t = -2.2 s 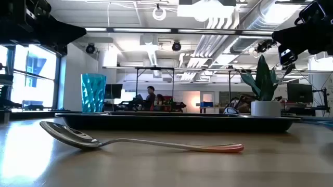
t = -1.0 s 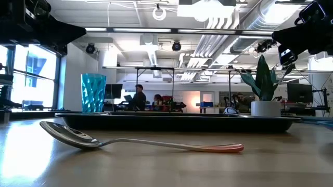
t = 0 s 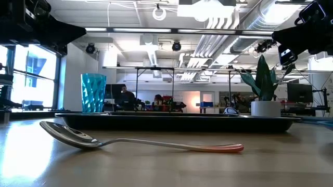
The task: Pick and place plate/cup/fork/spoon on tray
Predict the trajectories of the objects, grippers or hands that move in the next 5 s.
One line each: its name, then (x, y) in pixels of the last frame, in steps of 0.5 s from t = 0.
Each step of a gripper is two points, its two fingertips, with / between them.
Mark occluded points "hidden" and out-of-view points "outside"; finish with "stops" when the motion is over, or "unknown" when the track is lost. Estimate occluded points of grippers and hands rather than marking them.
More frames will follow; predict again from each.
robot's left gripper: (86, 31)/(86, 31) (86, 27)/(86, 27) (82, 5)/(82, 5) (87, 20)/(87, 20) (93, 18)/(92, 15) (108, 17)/(107, 13) (129, 43)/(131, 39) (160, 46)/(162, 44) (168, 54)/(170, 52) (158, 38)/(158, 35) (167, 42)/(168, 39)
robot's right gripper: (274, 36)/(274, 36) (274, 36)/(274, 36) (271, 26)/(271, 26) (260, 37)/(260, 37) (248, 47)/(249, 53) (242, 71)/(247, 77) (227, 41)/(234, 44) (221, 44)/(227, 45) (212, 77)/(217, 77) (280, 89)/(277, 89) outside

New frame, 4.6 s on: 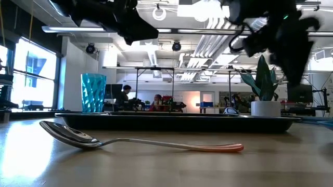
robot's left gripper: (159, 35)/(159, 32) (171, 42)/(171, 39) (224, 40)/(226, 34) (282, 62)/(294, 52) outside (323, 131)/outside (324, 133)/outside (323, 141)/outside outside outside outside
robot's right gripper: (302, 84)/(297, 87) outside outside (316, 88)/(322, 91) outside (332, 100)/(331, 99) outside outside/(332, 100) outside outside outside

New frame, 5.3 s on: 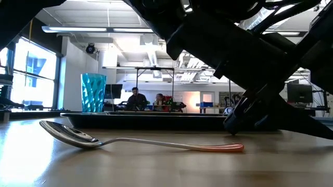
blue plate: (322, 122) (322, 122) (317, 108) (314, 84) (310, 61) (252, 60) (202, 66) (185, 96) (175, 106) (180, 108) (187, 111)
robot's left gripper: outside outside outside outside (293, 53)/(294, 52) (223, 57)/(224, 56) (172, 63)/(172, 63) (157, 98)/(158, 98) (140, 112)/(145, 109) (136, 108)/(144, 107) (144, 84)/(151, 83)
robot's right gripper: outside outside outside outside outside outside (324, 11)/(323, 21) (296, 29)/(298, 35) (294, 28)/(296, 35) (267, 39)/(272, 43) (255, 50)/(258, 55)

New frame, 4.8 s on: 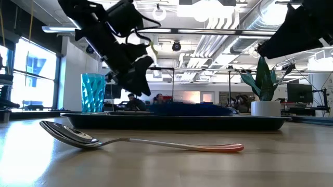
blue plate: (190, 110) (181, 113) (183, 114) (186, 115) stops
metal spoon with orange handle: (142, 139) (142, 139) (142, 139) (142, 139) (142, 139) (132, 141) (130, 141) (143, 124) (172, 63) (180, 47) (188, 31)
robot's left gripper: (142, 95)/(150, 94) (140, 49)/(147, 48) (111, 50)/(111, 48) (103, 51)/(102, 49) (104, 45)/(104, 40) (104, 44)/(104, 37) (104, 44)/(104, 38) (103, 45)/(103, 38) (105, 29)/(105, 15) (138, 18)/(144, 3) (156, 17)/(161, 1)
robot's right gripper: (261, 54)/(267, 56) (226, 42)/(228, 51) (171, 63)/(178, 74) (157, 103)/(163, 109) (140, 122)/(145, 125) (133, 140)/(139, 141) (136, 170)/(139, 164) (150, 165)/(150, 164) (165, 56)/(165, 56) (184, 32)/(184, 32) (184, 32)/(184, 32)

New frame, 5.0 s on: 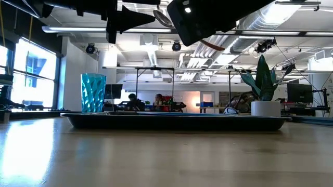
metal spoon with orange handle: (188, 31) (187, 35) (186, 40) (173, 48) (143, 56) (130, 78) (125, 100) (135, 109) (133, 114) hidden hidden
robot's left gripper: (156, 17)/(161, 1) (159, 15)/(160, 12) (161, 23)/(162, 18) (161, 35)/(161, 34) (136, 40)/(136, 40) (123, 54)/(123, 54) (129, 90)/(129, 90) (136, 109)/(137, 108) (135, 113)/(136, 113) (119, 112)/(123, 113) (118, 116)/(121, 118)
robot's right gripper: (184, 32)/(184, 32) (180, 36)/(180, 36) (178, 37)/(178, 37) (171, 41)/(172, 41) (154, 48)/(161, 49) (160, 47)/(167, 47) (200, 62)/(205, 59) (213, 82)/(217, 79) (215, 83)/(219, 80) (216, 86)/(220, 82) (217, 89)/(221, 86)

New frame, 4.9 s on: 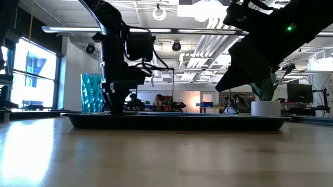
robot's left gripper: (116, 116)/(119, 118) (112, 115)/(113, 118) (106, 118)/(107, 120) (115, 120)/(117, 121) (125, 112)/(126, 114) (127, 63)/(128, 64) (85, 60)/(85, 60) (0, 89)/outside outside outside outside
robot's right gripper: (217, 89)/(221, 86) (217, 89)/(221, 86) (218, 91)/(222, 88) (218, 91)/(222, 88) (215, 92)/(219, 89) (210, 83)/(214, 83) (207, 76)/(211, 76) (193, 61)/(198, 64) (192, 60)/(197, 62) (184, 69)/(189, 71) (180, 68)/(185, 72)

